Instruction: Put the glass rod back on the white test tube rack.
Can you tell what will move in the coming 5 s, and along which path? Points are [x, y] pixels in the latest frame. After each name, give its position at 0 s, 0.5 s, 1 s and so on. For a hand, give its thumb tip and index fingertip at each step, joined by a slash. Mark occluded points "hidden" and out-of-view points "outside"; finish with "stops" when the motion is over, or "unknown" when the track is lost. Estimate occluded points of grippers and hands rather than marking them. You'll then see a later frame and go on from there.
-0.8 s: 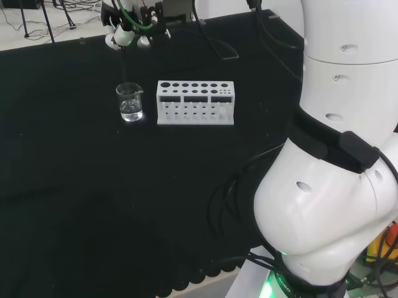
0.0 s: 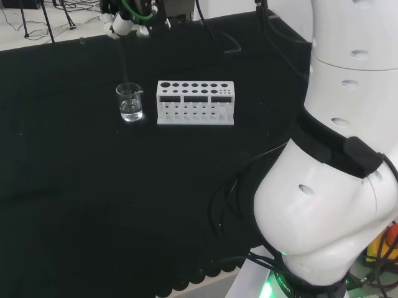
clear glass rod: [124, 63] [138, 52] [153, 40] [168, 35] [200, 38] [204, 43] [199, 46] [193, 48] [193, 53] [194, 57] [195, 61]
five-fingered robot hand: [115, 35]/[108, 26] [131, 24]/[124, 16] [146, 12]/[140, 6] [163, 7]/[157, 1] [195, 11]/[189, 5] [199, 16]/[193, 9] [194, 19]/[189, 11] [189, 22]/[183, 14] [189, 27]/[183, 18] [191, 32]/[185, 23] [192, 37]/[187, 29]

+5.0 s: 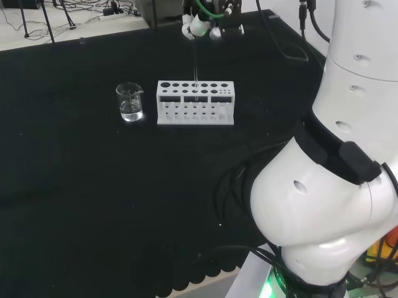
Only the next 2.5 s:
clear glass rod: [195, 61] [195, 66] [195, 71] [195, 75] stops
five-fingered robot hand: [192, 37]/[187, 29] [192, 42]/[187, 34] [193, 48]/[188, 40] [194, 52]/[189, 44] [196, 53]/[187, 38] [198, 49]/[187, 27]

